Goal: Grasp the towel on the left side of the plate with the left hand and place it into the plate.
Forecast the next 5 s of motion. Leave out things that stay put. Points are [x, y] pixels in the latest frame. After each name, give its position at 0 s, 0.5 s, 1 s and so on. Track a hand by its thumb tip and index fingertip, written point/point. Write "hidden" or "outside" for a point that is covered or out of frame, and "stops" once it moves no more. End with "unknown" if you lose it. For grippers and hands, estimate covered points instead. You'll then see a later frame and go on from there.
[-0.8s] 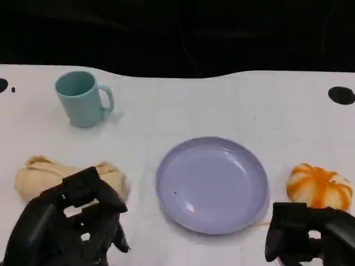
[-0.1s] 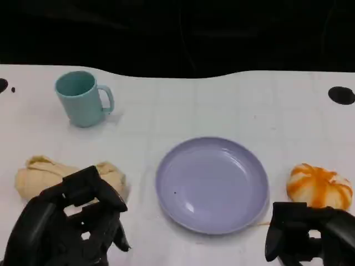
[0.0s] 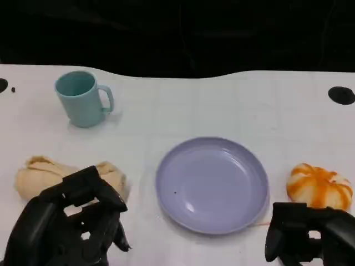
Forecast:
rolled beige towel: [72, 182] [72, 182] [72, 182] [71, 182] [69, 180] [76, 179] [113, 151] [158, 176] [195, 196] stops
left black robot hand: [116, 215]/[125, 209] [113, 203]/[125, 185] [76, 198]/[99, 160] [48, 196]/[78, 144] [59, 201]/[74, 162] [70, 195]/[84, 164] [112, 171]/[118, 132] [152, 187]/[165, 136] [183, 195]/[201, 132] [159, 185]/[175, 130] [139, 177]/[153, 129]

